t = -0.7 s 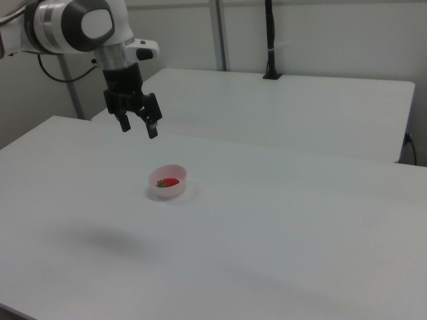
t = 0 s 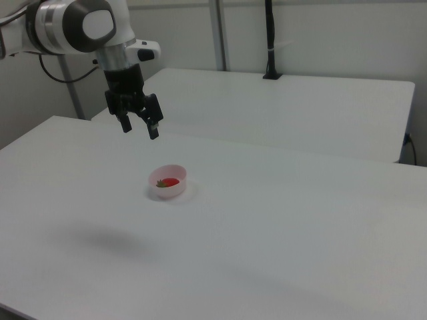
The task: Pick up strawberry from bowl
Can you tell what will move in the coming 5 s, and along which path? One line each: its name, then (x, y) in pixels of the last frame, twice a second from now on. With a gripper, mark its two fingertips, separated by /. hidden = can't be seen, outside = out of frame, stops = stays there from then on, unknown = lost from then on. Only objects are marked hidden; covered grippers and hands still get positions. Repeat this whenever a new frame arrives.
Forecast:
red strawberry: (168, 183) (168, 183) (168, 183) (168, 183) (168, 183) (168, 183) (168, 183) (168, 183) (168, 183) (169, 180) (180, 182)
black robot gripper: (127, 131)/(154, 137) (128, 130)/(155, 137) (135, 131)/(161, 138) (144, 134)/(170, 140) (157, 139)/(179, 148) (159, 150)/(177, 159) (160, 160)/(174, 169) (160, 170)/(171, 179) (162, 176)/(170, 184) (164, 175)/(171, 183) (175, 178)/(183, 185)

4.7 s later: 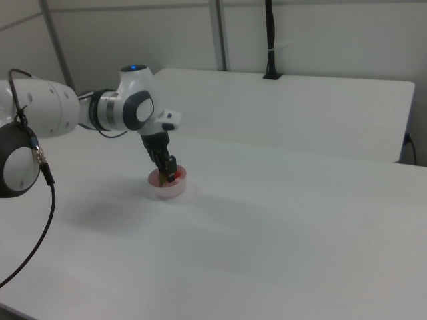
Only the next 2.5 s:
red strawberry: (169, 177) (188, 185) (206, 193) (225, 201) stops
black robot gripper: (165, 173)/(171, 181) (182, 181)/(191, 188) (200, 190)/(210, 195) (217, 199)/(230, 202) (191, 172)/(210, 175) (164, 145)/(190, 148)

